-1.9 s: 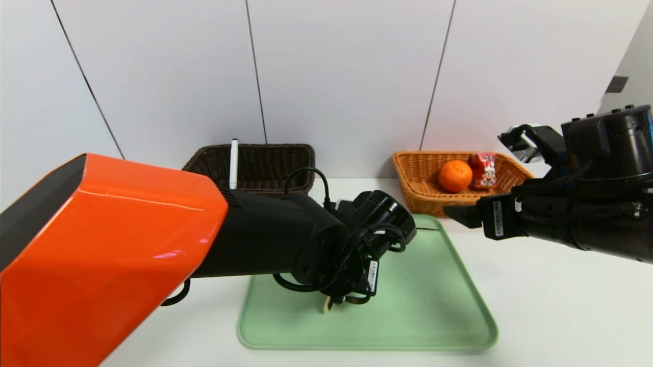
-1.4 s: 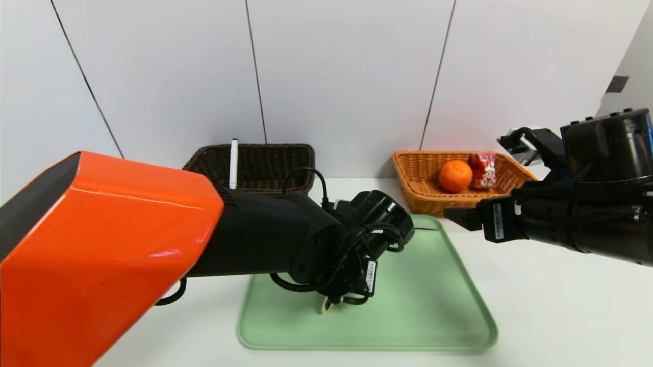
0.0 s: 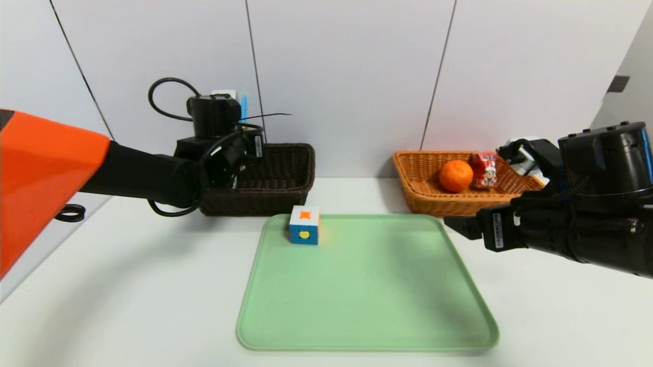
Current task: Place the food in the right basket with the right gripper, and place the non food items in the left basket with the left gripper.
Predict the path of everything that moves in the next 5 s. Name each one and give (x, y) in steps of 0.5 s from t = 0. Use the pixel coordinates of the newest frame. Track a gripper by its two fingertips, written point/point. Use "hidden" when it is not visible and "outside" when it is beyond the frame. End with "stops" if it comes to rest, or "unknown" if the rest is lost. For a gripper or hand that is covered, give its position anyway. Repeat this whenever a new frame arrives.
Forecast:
spoon with blue handle: (242, 137) (243, 150) (256, 163) (270, 179) (265, 185) hidden hidden (263, 187) stops
robot's left gripper: (245, 138)/(246, 138) (244, 151)/(245, 151) (234, 149)/(255, 148) (227, 139)/(261, 137) (238, 119)/(286, 117) (241, 186)/(295, 176) (254, 233)/(309, 228) (272, 226)/(326, 231) (278, 236)/(330, 242) (284, 231)/(334, 235) (276, 229)/(323, 231)
robot's right gripper: (451, 221)/(502, 209) (452, 223)/(503, 211) (452, 223)/(503, 211) (452, 225)/(503, 214) (452, 227)/(503, 215) (452, 229)/(503, 217) (449, 227)/(500, 216) (453, 219)/(504, 209) (453, 213)/(505, 204) (454, 194)/(507, 187) (455, 193)/(508, 186)

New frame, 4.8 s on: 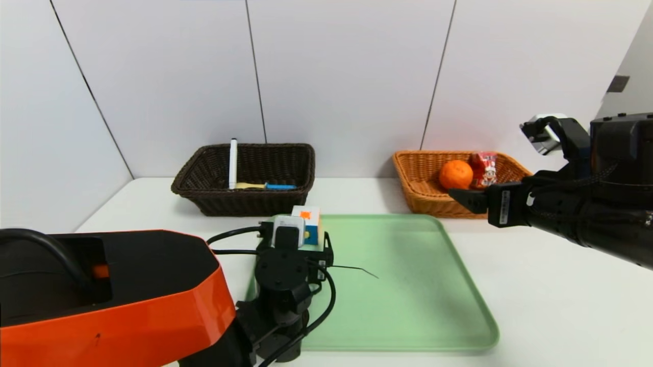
multicolored puzzle cube: (304, 225) (304, 225) (304, 225) (305, 225) (306, 224) (305, 224) (304, 223) (303, 223) (315, 212) (300, 188) (249, 153)
robot's left gripper: (278, 231)/(326, 234) (279, 229)/(325, 230) (282, 227)/(327, 229) (281, 224)/(326, 225) (284, 223)/(328, 224) (285, 222)/(329, 223) (286, 222)/(325, 222) (294, 220)/(318, 221) (311, 225)/(338, 228) (284, 168)/(315, 174) (217, 129)/(246, 135)
robot's right gripper: (455, 193)/(508, 186) (455, 193)/(508, 185) (455, 196)/(508, 188) (454, 198)/(507, 190) (454, 198)/(506, 190) (454, 199)/(506, 191) (455, 203)/(507, 194) (456, 202)/(508, 194) (457, 203)/(509, 194) (456, 205)/(509, 195) (455, 211)/(507, 201)

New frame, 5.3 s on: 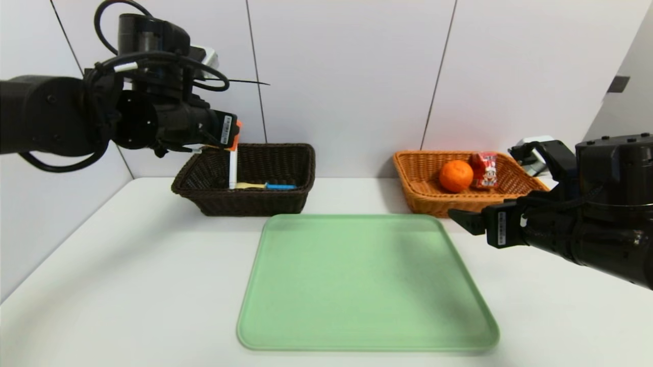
multicolored puzzle cube: (222, 134) (237, 146) (251, 158) (264, 169) (261, 174) (253, 179) stops
robot's left gripper: (209, 123)/(236, 129) (232, 148)/(255, 152) (253, 157)/(274, 159) (259, 163)/(279, 166) (257, 163)/(282, 166) (253, 155)/(286, 157) (222, 127)/(264, 128) (133, 149)/(187, 148) (19, 170)/(101, 168) outside/(40, 212) outside/(13, 298)
robot's right gripper: (455, 213)/(506, 203) (453, 216)/(504, 206) (450, 217)/(500, 207) (449, 218)/(499, 208) (449, 219)/(499, 209) (446, 213)/(496, 204) (447, 205)/(498, 197) (465, 190)/(520, 183) (535, 184)/(604, 173) (580, 211)/outside (622, 265)/outside

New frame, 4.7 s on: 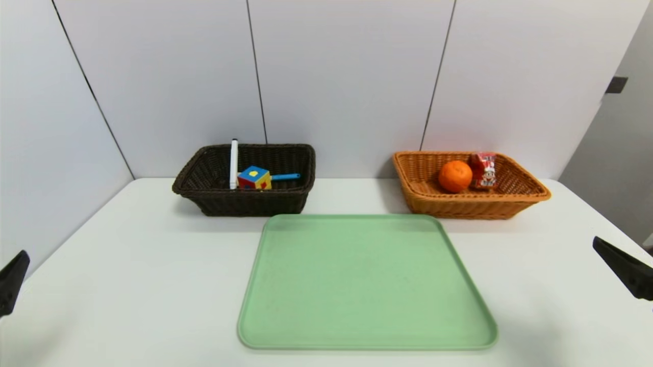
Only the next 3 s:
robot's left gripper: outside/(27, 251) outside/(9, 338) outside outside outside outside outside
robot's right gripper: (596, 240)/outside (645, 296)/outside outside outside outside outside outside

